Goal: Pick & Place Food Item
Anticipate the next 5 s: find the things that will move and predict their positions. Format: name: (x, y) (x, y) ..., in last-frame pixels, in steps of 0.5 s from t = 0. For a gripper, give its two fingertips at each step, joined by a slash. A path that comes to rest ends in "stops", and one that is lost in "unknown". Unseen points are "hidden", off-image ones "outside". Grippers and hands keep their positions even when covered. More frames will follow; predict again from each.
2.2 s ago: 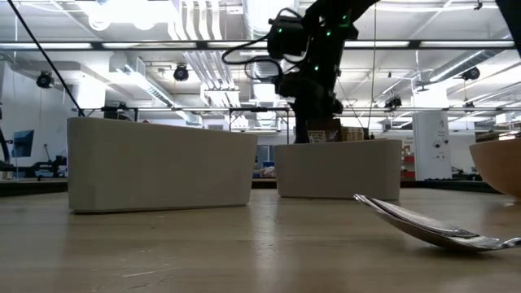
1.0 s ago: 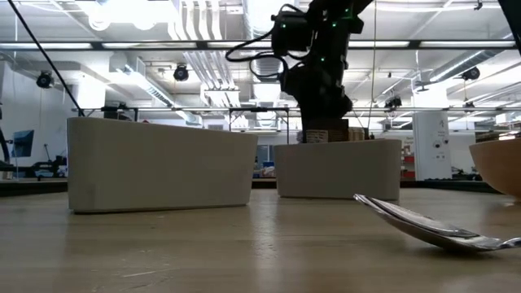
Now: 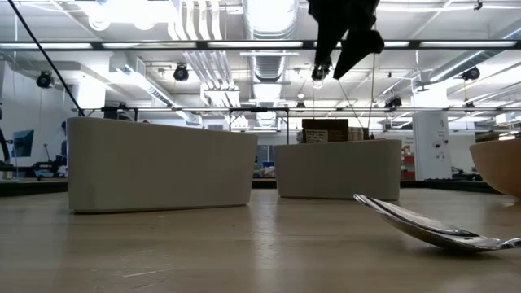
metal spoon: (501, 234) (501, 234) (501, 234) (501, 234) (501, 234) (500, 231) (498, 226) (431, 69) (291, 45) (207, 70) (165, 92)
white plastic bin: (161, 165) (161, 165) (161, 165) (161, 165) (161, 165) (161, 165) (161, 165) (161, 165) (161, 165) (161, 165) (172, 165)
robot's right gripper: (318, 66)/(335, 80) outside/(369, 32) outside/(480, 47) outside outside outside outside (436, 86)/(436, 86) (281, 48)/(281, 48) (192, 50)/(192, 50) (176, 118)/(176, 118)

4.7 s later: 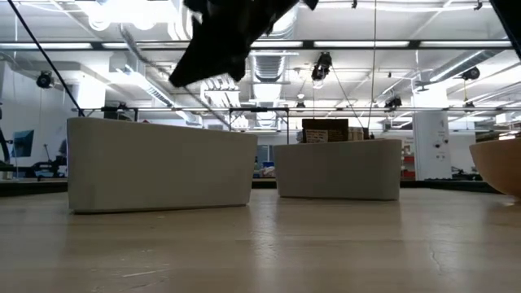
white plastic bin: (161, 165) (193, 165) (219, 165) (239, 164) (257, 162) (263, 161) stops
robot's left gripper: outside outside outside outside outside outside outside outside outside (141, 3)/outside (150, 4)/outside
robot's right gripper: (173, 77)/(173, 77) (190, 132)/(191, 132) (226, 150)/(226, 150) (237, 159)/(237, 159) (258, 177)/(258, 177) (260, 180)/(261, 181) (252, 158)/(259, 168) (249, 83)/(258, 100) outside outside outside

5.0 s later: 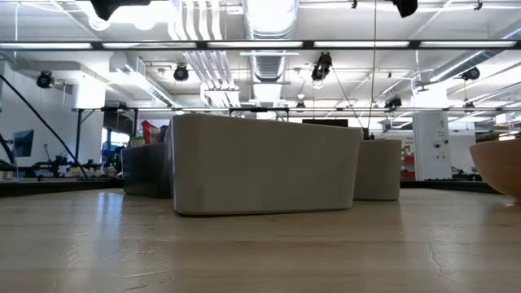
small glass spice jar: hidden hidden hidden hidden hidden hidden hidden (343, 93) (320, 57) (299, 39) (289, 41)
robot's left gripper: (150, 4)/outside (170, 32)/outside (172, 31)/outside (184, 19)/outside (199, 21)/outside (200, 17)/outside (209, 20)/outside (244, 5)/outside (265, 37)/outside (271, 56)/(284, 17) (273, 63)/(288, 23)
robot's right gripper: outside (331, 47)/(348, 59) (338, 117)/(354, 121) (346, 155)/(361, 157) (341, 172)/(358, 174) (342, 189)/(356, 190) (341, 174)/(352, 176) (338, 101)/(344, 108) (317, 56)/(321, 68) (294, 41)/(297, 55) (285, 42)/(287, 56)

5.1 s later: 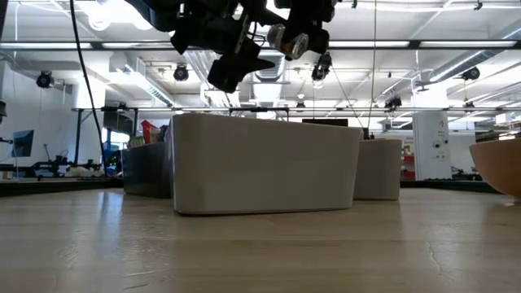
white plastic bin: (338, 170) (338, 170) (338, 170) (338, 170) (338, 170) (338, 170) (338, 170) (326, 170) (306, 170) hidden hidden
brown food box: (325, 145) (325, 145) (325, 145) (325, 145) (325, 145) (325, 145) (325, 145) (314, 145) (296, 145) hidden hidden
small glass spice jar: (288, 42) (288, 42) (289, 46) (282, 55) (275, 65) (274, 75) (277, 95) (277, 117) hidden hidden hidden
robot's left gripper: (273, 63)/(288, 24) (281, 49)/(287, 29) (281, 47)/(287, 28) (277, 58)/(283, 37) (267, 59)/(274, 42) (265, 75)/(270, 64) (272, 99)/(275, 91) (272, 108)/(274, 104) (260, 122)/(259, 120) (246, 129)/(243, 127) (238, 147)/(235, 146)
robot's right gripper: (285, 41)/(287, 56) (287, 42)/(290, 57) (286, 42)/(290, 58) (298, 37)/(305, 61) (354, 62)/(359, 73) (397, 111)/(397, 111) (409, 144)/(409, 144) (391, 159)/(391, 159) (362, 157)/(363, 157) (339, 157)/(339, 157) (326, 145)/(326, 145)

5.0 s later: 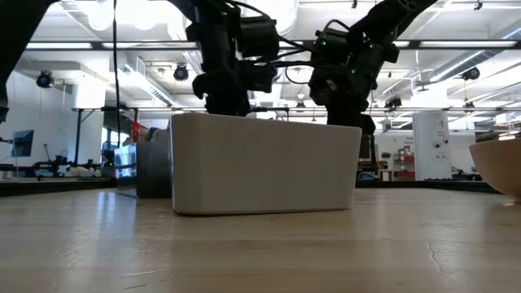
robot's left gripper: (238, 147)/(235, 146) (236, 159)/(232, 157) (240, 159)/(235, 157) (240, 159)/(235, 157) (239, 137)/(234, 133) (234, 61)/(233, 47) (182, 57)/(185, 38) (144, 60)/(138, 40) (131, 90)/(123, 72) (129, 106)/(121, 91) (129, 108)/(121, 92)
robot's right gripper: (326, 145)/(326, 145) (329, 147)/(329, 147) (332, 148)/(332, 148) (332, 148)/(333, 148) (332, 130)/(332, 130) (337, 40)/(337, 40) outside outside (395, 8)/(395, 9) (400, 26)/(400, 26) (407, 33)/(407, 33)

